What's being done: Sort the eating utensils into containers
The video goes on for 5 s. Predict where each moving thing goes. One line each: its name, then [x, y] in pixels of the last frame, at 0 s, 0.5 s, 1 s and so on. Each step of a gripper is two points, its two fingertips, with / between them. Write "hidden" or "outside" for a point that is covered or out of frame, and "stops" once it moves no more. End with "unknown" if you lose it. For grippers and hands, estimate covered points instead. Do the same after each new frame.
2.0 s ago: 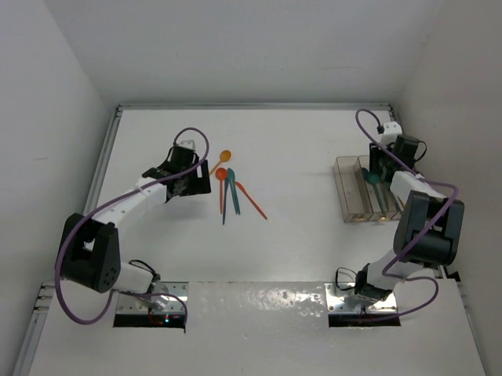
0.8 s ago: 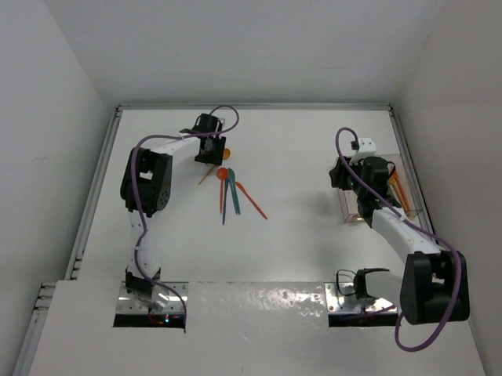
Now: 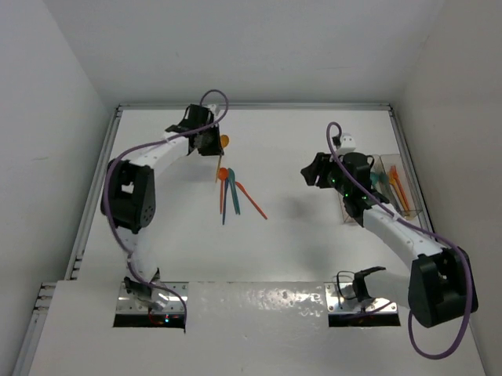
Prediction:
yellow-orange spoon: [220, 158] [247, 168] [252, 159] [257, 159] [315, 163] [369, 172] [370, 183] [369, 189] hidden hidden hidden
robot's left gripper: [223, 154]/[224, 154] [249, 162]/[250, 162] [253, 153]/[254, 153] [257, 154]/[258, 153] [227, 164]/[246, 157] [190, 175]/[212, 168] [189, 177]/[211, 171] [197, 183]/[214, 178] [218, 185]/[225, 183] stops
robot's right gripper: [303, 170]/[315, 169] [269, 159]/[282, 158] [250, 168]/[261, 166] [256, 171]/[257, 171] [311, 170]/[312, 170] [372, 183]/[373, 183] [376, 195]/[380, 194] [369, 180]/[382, 179] [345, 171]/[358, 170] [339, 175]/[352, 174] [337, 174]/[349, 174]

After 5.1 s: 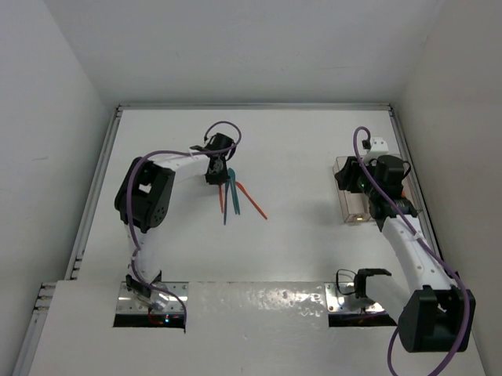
red-orange spoon: [220, 190] [224, 183] [243, 161] [252, 161] [275, 164] [331, 175] [368, 187] stops
robot's left gripper: [220, 183]/[222, 183] [225, 174]/[226, 174] [243, 152]/[244, 151] [248, 156]/[249, 155] [232, 169]/[251, 160] [195, 169]/[218, 160] [185, 178]/[210, 172] [189, 179]/[210, 175] [184, 182]/[208, 177] [168, 191]/[194, 185] [166, 189]/[192, 182]
robot's right gripper: [336, 174]/[349, 174] [309, 176]/[321, 174] [255, 179]/[267, 172] [243, 177]/[249, 174] [263, 175]/[264, 175] [353, 180]/[354, 180] [376, 193]/[378, 193] [356, 173]/[368, 170] [266, 187]/[277, 180] [248, 198]/[257, 192] [251, 203]/[252, 203]

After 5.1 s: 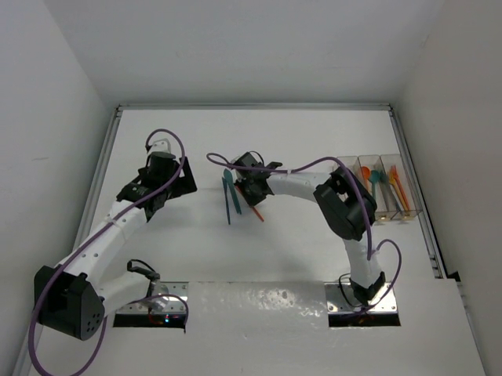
orange knife: [249, 203] [292, 178] [345, 181] [351, 189] [351, 189] [351, 189] [351, 189] [351, 189] [351, 189] [351, 189] [355, 189]
teal knife: [235, 191] [235, 191] [235, 191] [235, 191] [235, 191] [235, 191] [235, 191] [243, 195] [274, 209] [332, 179] [349, 189]
robot's right gripper: [252, 204]/[252, 203] [289, 185]/[290, 185] [352, 185]/[353, 185] [345, 182]/[354, 181] [265, 177]/[274, 173] [237, 187]/[244, 184] [234, 188]/[239, 186] [238, 193]/[241, 192] [273, 210]/[274, 210] [333, 175]/[333, 175] [349, 185]/[355, 183]

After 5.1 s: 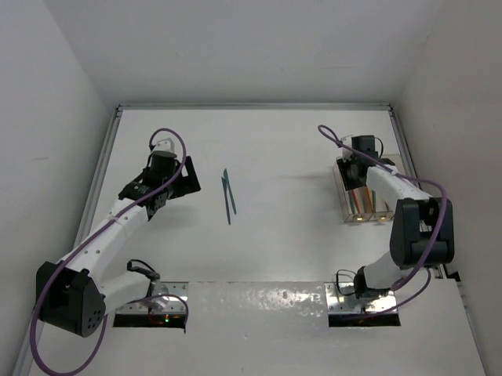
teal knife: [231, 191] [231, 191] [231, 191] [234, 192] [276, 185] [330, 178] [351, 188] stops
dark blue knife: [227, 201] [227, 201] [227, 201] [225, 202] [222, 203] [220, 205] [220, 205] [220, 205] [220, 205] [221, 206] [250, 212]
robot's left gripper: [172, 189]/[197, 182] [172, 189]/[197, 182] [169, 188]/[195, 182] [169, 188]/[195, 182] [171, 188]/[196, 182] [172, 189]/[197, 182] [171, 189]/[197, 182] [170, 188]/[196, 182] [170, 198]/[195, 190] [167, 203]/[192, 194] [167, 203]/[192, 194]
robot's right gripper: [348, 186]/[355, 183] [290, 183]/[300, 179] [233, 194]/[244, 188] [232, 193]/[237, 191] [272, 208]/[273, 207] [336, 179]/[337, 179] [350, 189]/[351, 188] [312, 178]/[321, 172] [243, 200]/[248, 191] [225, 210]/[229, 203] [255, 215]/[255, 214]

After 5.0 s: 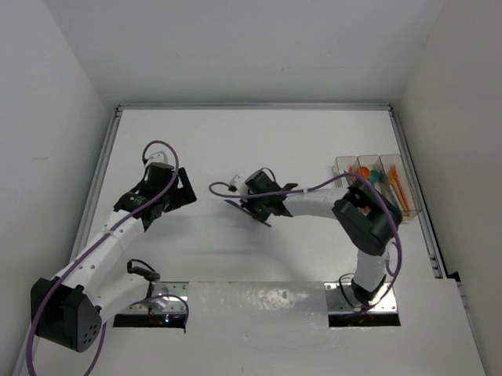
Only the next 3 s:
dark blue knife: [248, 213] [316, 179] [347, 188] [345, 193] stops
robot's left gripper: [167, 203]/[192, 194] [170, 198]/[195, 190] [171, 194]/[197, 188] [171, 193]/[197, 187] [168, 188]/[193, 183] [157, 188]/[184, 182] [152, 189]/[180, 183]
robot's right gripper: [255, 215]/[256, 214] [324, 180]/[325, 180] [350, 188]/[352, 187] [346, 177]/[366, 175] [345, 192]/[376, 192] [346, 203]/[376, 208] [345, 208]/[374, 213]

